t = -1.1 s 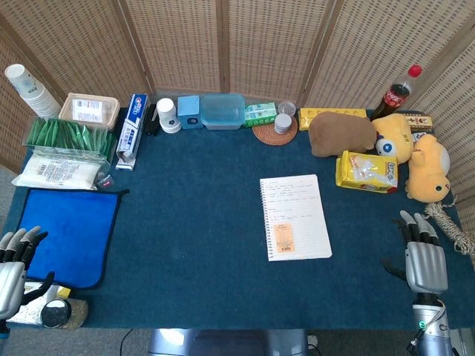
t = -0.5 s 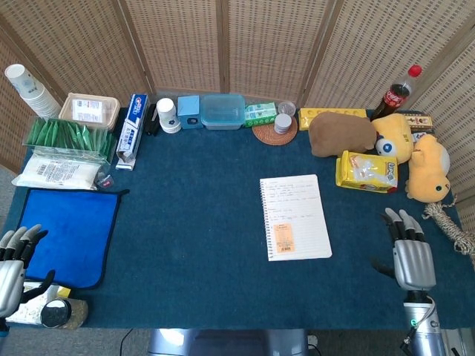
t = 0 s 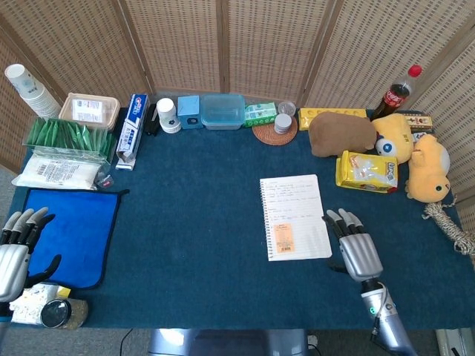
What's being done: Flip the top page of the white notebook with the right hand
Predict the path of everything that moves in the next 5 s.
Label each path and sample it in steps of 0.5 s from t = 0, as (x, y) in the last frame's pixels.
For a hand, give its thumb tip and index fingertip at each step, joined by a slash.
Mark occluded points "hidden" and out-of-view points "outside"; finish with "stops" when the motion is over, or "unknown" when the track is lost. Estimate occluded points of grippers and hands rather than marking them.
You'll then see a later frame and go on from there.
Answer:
white spiral notebook: (295, 217) (295, 217) (295, 217) (295, 217) (295, 217) (295, 217) (294, 217) (291, 214) (282, 208) (273, 203) (272, 201)
left robot hand: (59, 256)/(54, 216) (63, 254)/(59, 214) (64, 256)/(59, 215) (63, 256)/(58, 215) (64, 256)/(59, 216) (65, 256)/(60, 215) (64, 256)/(59, 216) (62, 257)/(57, 217) (60, 258)/(54, 217) (56, 260)/(48, 219) (50, 263)/(40, 223)
right robot hand: (328, 262)/(323, 217) (323, 263)/(313, 219) (324, 260)/(315, 218) (324, 257)/(318, 217) (327, 256)/(322, 215) (331, 255)/(326, 215) (333, 255)/(326, 214) (326, 252)/(319, 209) (309, 244)/(302, 198) (283, 234)/(275, 185) (260, 222)/(248, 174)

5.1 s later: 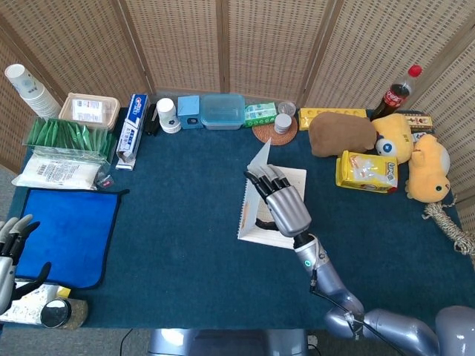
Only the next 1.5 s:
white spiral notebook: (272, 201) (250, 198) (244, 202) (244, 202)
left robot hand: (49, 263)/(39, 223) (41, 268)/(30, 228) (39, 271)/(28, 231) (43, 273)/(35, 233)
right robot hand: (257, 221)/(244, 173) (223, 221)/(208, 175) (236, 220)/(221, 175) (289, 225)/(280, 178)

